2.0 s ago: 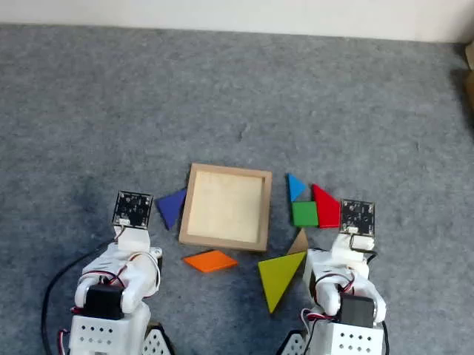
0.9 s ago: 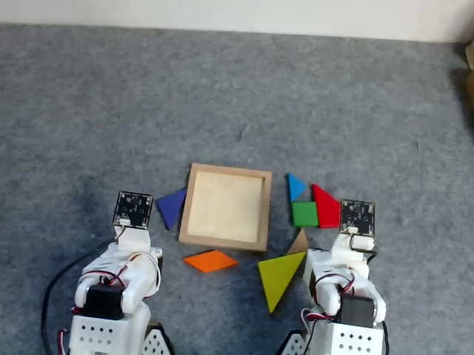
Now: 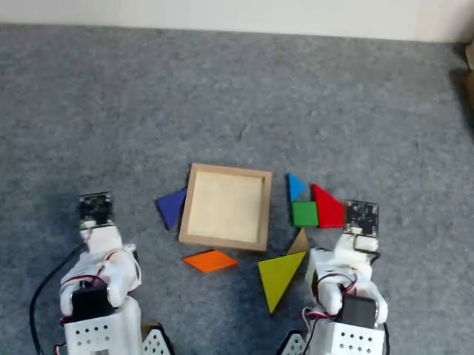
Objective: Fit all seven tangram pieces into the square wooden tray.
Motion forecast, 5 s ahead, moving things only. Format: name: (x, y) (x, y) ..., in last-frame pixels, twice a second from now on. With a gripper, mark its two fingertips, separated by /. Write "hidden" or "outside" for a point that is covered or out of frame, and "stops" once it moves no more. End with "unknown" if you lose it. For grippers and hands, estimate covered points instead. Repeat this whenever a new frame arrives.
red large triangle: (330, 211) (330, 211) (330, 211) (330, 211) hidden hidden (332, 209) (326, 199) (300, 171) (270, 171) (240, 178)
light blue small triangle: (295, 187) (295, 187) (295, 187) (295, 187) (295, 187) (295, 187) (295, 187) (284, 192) stops
left gripper: (104, 224)/(110, 223) (110, 225)/(116, 226) (116, 226)/(121, 227) (99, 228)/(105, 228) stops
right gripper: (349, 231)/(355, 232) (361, 226)/(367, 226) (366, 207)/(373, 206) (330, 202)/(346, 198) (320, 208)/(345, 198) (319, 212)/(343, 200) (318, 214)/(342, 200) (317, 207)/(335, 190) (293, 179)/(310, 161) (265, 181)/(278, 160) (237, 189)/(245, 167)

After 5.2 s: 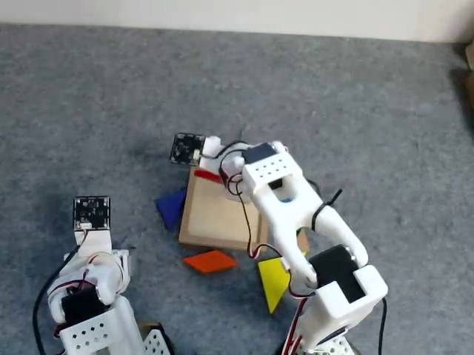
red large triangle: (227, 180) (229, 186) (228, 199) (226, 209) (227, 201) (231, 191) stops
right gripper: (225, 192)/(232, 169) (227, 197)/(233, 174) (226, 210)/(231, 187) (222, 219)/(230, 198) (221, 211)/(234, 191) (221, 199)/(240, 180) (221, 195)/(244, 176) (245, 199)/(268, 184) (270, 224)/(296, 219) (266, 259)/(294, 261) (264, 262)/(293, 266)

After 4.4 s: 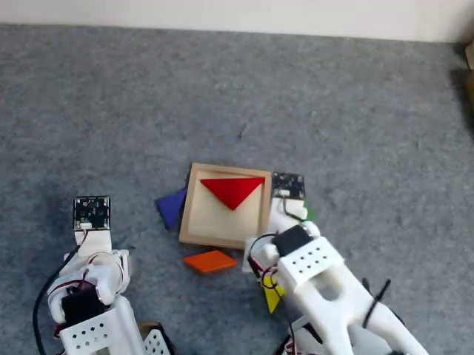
yellow large triangle: (278, 277) (278, 277) (278, 277) (278, 277) (278, 277) (278, 277) (281, 280) (286, 285) (291, 290) (289, 291) (286, 292)
right gripper: (267, 258)/(294, 260) (265, 261)/(293, 265) (263, 264)/(292, 271) (262, 266)/(292, 274) (262, 267)/(292, 275) (262, 268)/(291, 275) (264, 265)/(292, 271) (268, 261)/(295, 264) (272, 257)/(297, 258) (272, 262)/(297, 262) (271, 268)/(296, 269)

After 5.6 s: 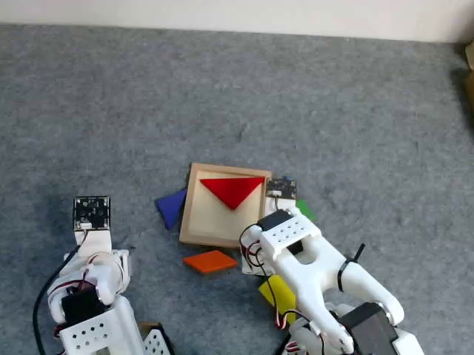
yellow large triangle: (282, 292) (280, 291) (279, 290) (280, 290) hidden hidden (278, 288) (267, 261) (256, 233) (244, 225) (242, 222)
right gripper: (270, 275)/(294, 277) (264, 259)/(290, 259) (248, 264)/(280, 261) (254, 288)/(286, 283) (252, 296)/(282, 288) (256, 295)/(283, 287) (261, 291)/(286, 284) (252, 260)/(276, 255) (243, 229)/(265, 226) (233, 216)/(256, 217) (236, 204)/(261, 208)

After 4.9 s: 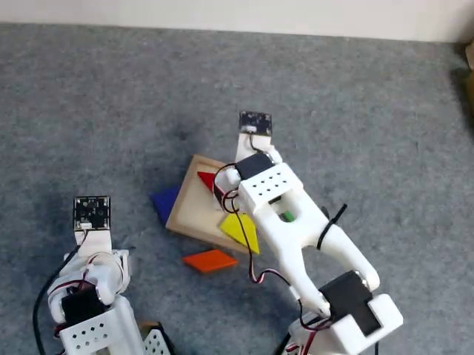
yellow large triangle: (243, 224) (238, 216) (240, 212) (242, 208) stops
green square: (298, 214) (298, 214) (298, 214) (298, 214) (297, 217) (301, 222) (301, 223) (302, 222) hidden hidden (205, 209)
right gripper: (235, 208)/(260, 211) (242, 189)/(267, 196) (259, 191)/(283, 197) (276, 193)/(299, 198) (282, 203)/(306, 203) (293, 206)/(317, 202) (292, 214)/(316, 210) (291, 225)/(313, 218) (289, 214)/(310, 207) (250, 199)/(271, 192) (208, 205)/(228, 196)

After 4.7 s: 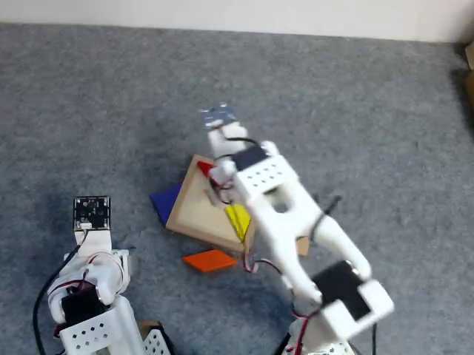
light blue small triangle: hidden (283, 192) (283, 192) (283, 192) (283, 192) (283, 192) (283, 192) (284, 193) (290, 193) (294, 193) (294, 191)
right gripper: (226, 193)/(247, 186) (196, 214)/(216, 203) (194, 214)/(217, 203) (222, 183)/(246, 175) (262, 175)/(287, 172) (277, 184)/(301, 186) (275, 191)/(298, 194) (277, 194)/(299, 197) (284, 195)/(301, 196) (288, 195)/(302, 195) (286, 193)/(302, 191)

